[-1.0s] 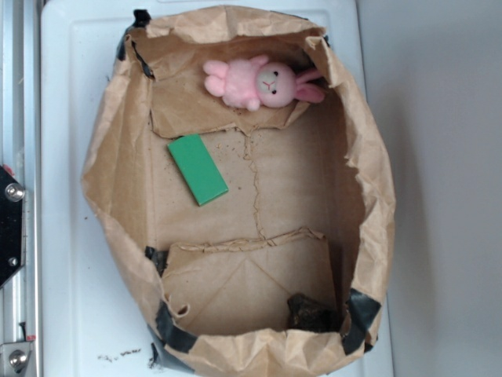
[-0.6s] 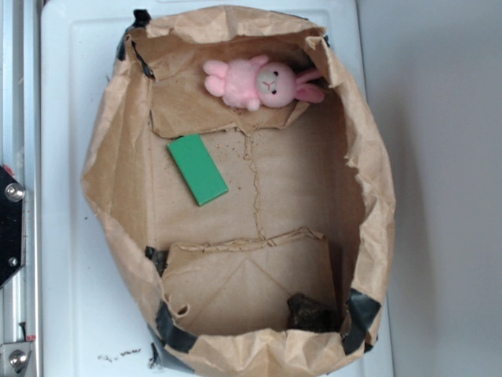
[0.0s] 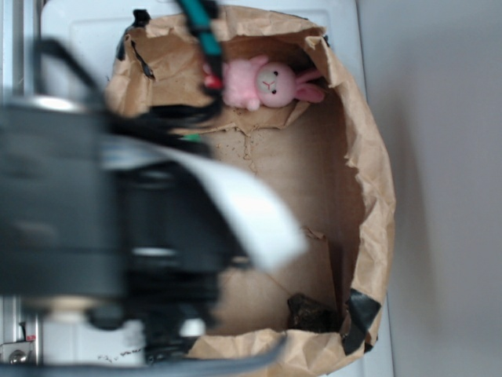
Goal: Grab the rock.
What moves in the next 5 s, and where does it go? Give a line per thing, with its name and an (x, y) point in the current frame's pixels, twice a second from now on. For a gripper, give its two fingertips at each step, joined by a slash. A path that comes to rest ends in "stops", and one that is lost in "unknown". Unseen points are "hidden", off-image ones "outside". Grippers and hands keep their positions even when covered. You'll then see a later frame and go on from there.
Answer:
black robot gripper: (177, 302)/(177, 185) (265, 293)/(270, 181) (266, 270)/(294, 177) (252, 267)/(292, 188) (230, 272)/(280, 202) (212, 281)/(266, 217) (229, 296)/(284, 236) (256, 312)/(310, 255) (278, 318)/(328, 269) (282, 321)/(329, 277) (280, 325)/(326, 282)

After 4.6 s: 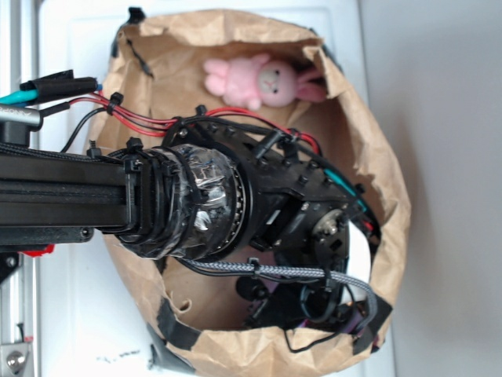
black robot gripper: (282, 322)/(329, 279) (279, 326)/(325, 283) (276, 330)/(322, 287) (275, 331)/(322, 289) (281, 331)/(320, 294) (287, 329)/(315, 299) (287, 329)/(310, 300) (284, 329)/(306, 299) (281, 325)/(299, 293) (277, 312)/(289, 278) (273, 300)/(278, 263)

